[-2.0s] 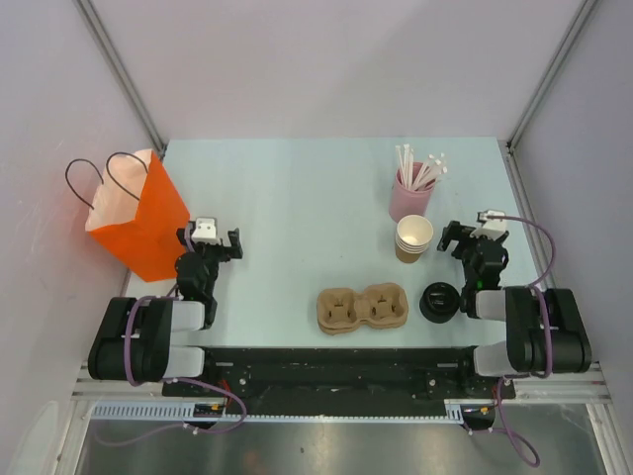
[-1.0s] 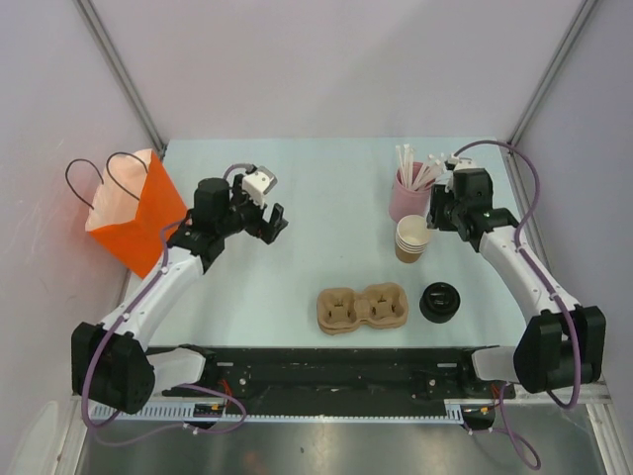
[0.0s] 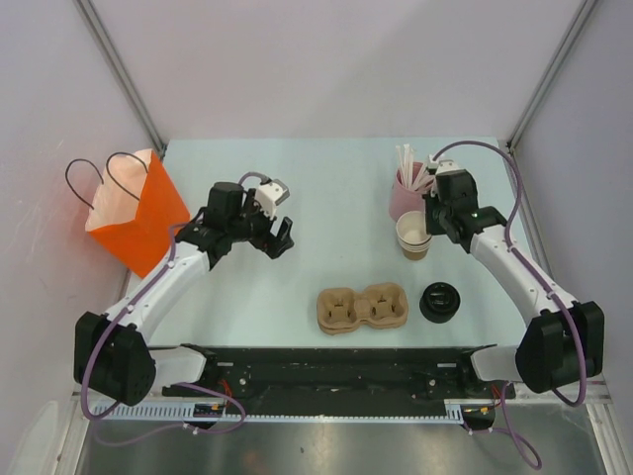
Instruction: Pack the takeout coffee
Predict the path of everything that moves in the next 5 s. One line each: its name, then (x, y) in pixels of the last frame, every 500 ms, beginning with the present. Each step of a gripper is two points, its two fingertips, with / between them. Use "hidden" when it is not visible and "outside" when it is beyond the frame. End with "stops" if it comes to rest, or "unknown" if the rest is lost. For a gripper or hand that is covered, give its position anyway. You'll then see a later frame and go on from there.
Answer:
brown paper cup: (414, 232) (417, 209) (370, 202) (337, 233) (332, 238) stops
black cup lid: (440, 300) (440, 300) (440, 300) (440, 300) (440, 300) (440, 300) (440, 300) (440, 300) (442, 301) (430, 291) (371, 239)
robot's left gripper: (271, 223)/(293, 243) (274, 220)/(296, 240) (262, 207)/(287, 225) (252, 208)/(277, 222) (255, 209)/(279, 224) (264, 216)/(285, 229) (281, 226)/(299, 239) stops
robot's right gripper: (432, 223)/(432, 223) (435, 203)/(435, 203) (381, 190)/(381, 190) (345, 224)/(345, 224) (338, 230)/(357, 223) (405, 252)/(425, 250) (429, 292)/(441, 293) (426, 290)/(434, 290) (428, 296)/(432, 296) (430, 294)/(430, 294) (376, 235)/(376, 235)

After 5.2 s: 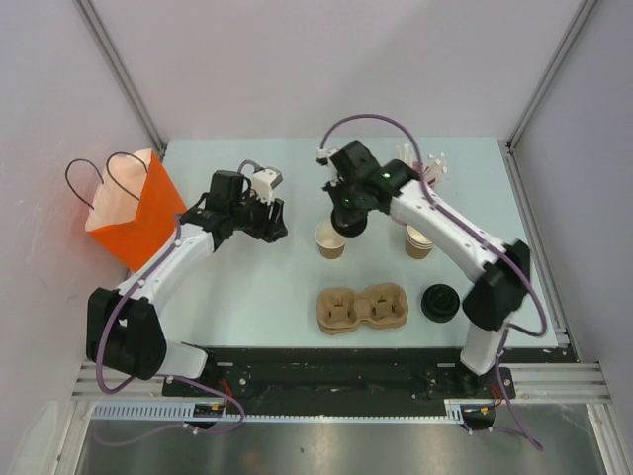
black cup lid: (349, 220) (331, 227) (331, 233) (330, 235) (330, 234) (330, 234) (330, 234) (330, 234) (330, 234) stops
robot's left gripper: (272, 224)/(286, 232) (270, 226)/(285, 233) (270, 226)/(285, 233) (274, 230)/(291, 237) (280, 234)/(295, 241) (297, 226)/(308, 229) (307, 232)/(314, 233) (310, 234)/(315, 235) (315, 236)/(315, 236) (311, 260)/(311, 260) (310, 227)/(313, 227)
robot's right gripper: (341, 221)/(341, 221) (323, 228)/(323, 228) (324, 236)/(324, 236) (322, 239)/(322, 238) (310, 234)/(323, 226) (359, 219)/(365, 219) (348, 225)/(351, 225) (346, 231)/(348, 231) (347, 232)/(347, 232) (346, 231)/(346, 231) (348, 239)/(348, 239)

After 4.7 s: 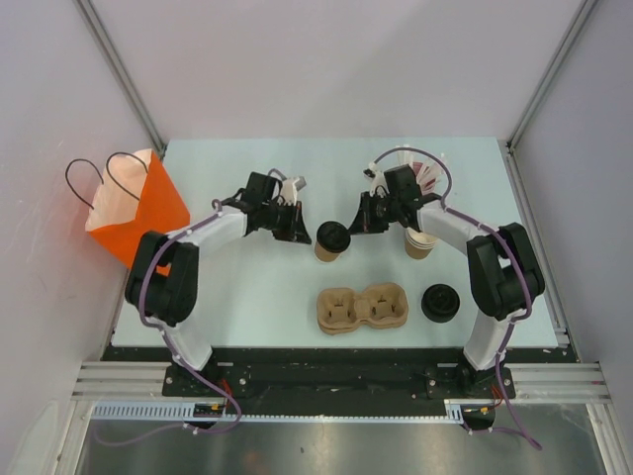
brown paper cup: (331, 242) (324, 245) (322, 248) stops
black cup lid: (333, 237) (326, 240) (322, 243) stops
robot's left gripper: (311, 242)/(311, 242) (309, 228)/(312, 229) (304, 223)/(309, 225) (303, 224)/(308, 226) (304, 233)/(308, 234) (305, 235)/(309, 236) (308, 235)/(310, 236) stops
robot's right gripper: (349, 232)/(349, 232) (341, 234)/(341, 234) (333, 226)/(338, 225) (336, 243)/(348, 241) (334, 253)/(345, 253) (334, 255)/(341, 255) (333, 255)/(337, 255) stops

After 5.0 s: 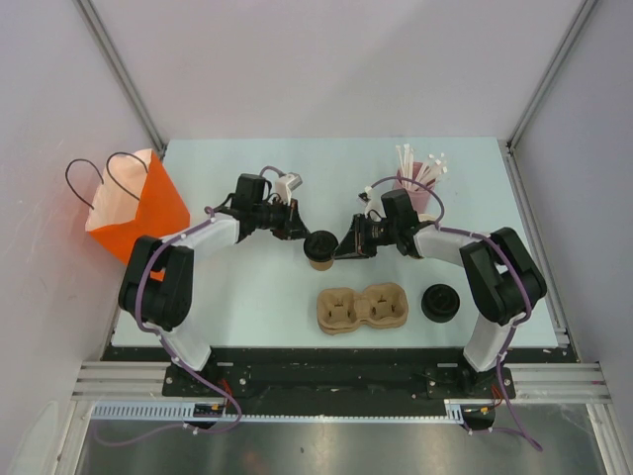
robot's right gripper: (334, 258)/(335, 258) (334, 255)/(336, 255) (338, 252)/(342, 253) (341, 248)/(345, 249) (338, 248)/(338, 248) (337, 252)/(337, 252) (336, 249)/(336, 250) (336, 248)/(337, 248) (336, 249)/(341, 249) (336, 237)/(345, 235) (321, 247)/(330, 238)

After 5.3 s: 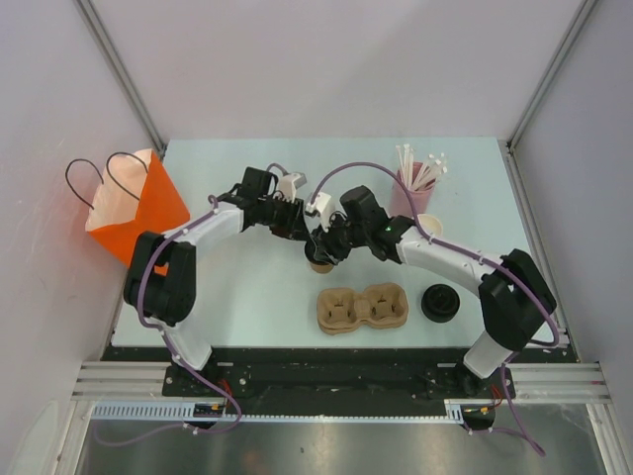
brown paper cup: (321, 254) (322, 253) (328, 246) (351, 230) (369, 222) stops
black cup lid: (320, 249) (322, 248) (328, 242) (351, 224) (370, 216) (372, 215) (372, 215) (372, 215) hidden hidden hidden
orange paper bag: (139, 217) (139, 217) (139, 217) (139, 217) (139, 217) (139, 217) (140, 217) (144, 218) (194, 217) (240, 220) (257, 227)
robot's left gripper: (305, 236)/(311, 238) (305, 236)/(311, 238) (301, 224)/(314, 228) (262, 188)/(282, 197) (177, 181)/(207, 188) (146, 189)/(181, 196) (123, 197)/(159, 204) (143, 208)/(146, 209) (219, 219)/(219, 219) (259, 225)/(259, 225) (264, 216)/(264, 216)
robot's right gripper: (315, 256)/(321, 246) (315, 255)/(316, 251) (317, 251)/(317, 249) (343, 226)/(344, 225) (350, 220)/(362, 213) (344, 221)/(367, 206) (346, 220)/(370, 204) (348, 220)/(371, 203) (346, 221)/(370, 205) (338, 224)/(364, 210) (338, 225)/(364, 211)

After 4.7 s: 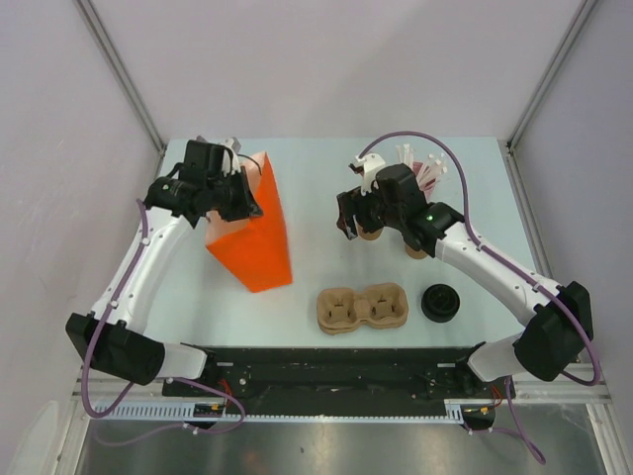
orange paper bag: (250, 225) (263, 229) (260, 227) stops
robot's left gripper: (261, 213)/(261, 213) (272, 222)/(276, 221) (257, 198)/(289, 197) (224, 172)/(262, 184) (201, 181)/(239, 190) (206, 183)/(243, 193) (208, 185)/(244, 196) (209, 185)/(244, 195) (210, 184)/(246, 195) (212, 184)/(247, 195) (206, 182)/(242, 192)
robot's right gripper: (339, 223)/(365, 210) (335, 233)/(360, 218) (322, 283)/(345, 268) (314, 315)/(329, 305) (317, 322)/(327, 316) (316, 316)/(338, 303) (351, 306)/(378, 296) (351, 308)/(370, 301) (354, 303)/(366, 299) (360, 300)/(372, 296) (357, 280)/(369, 275)

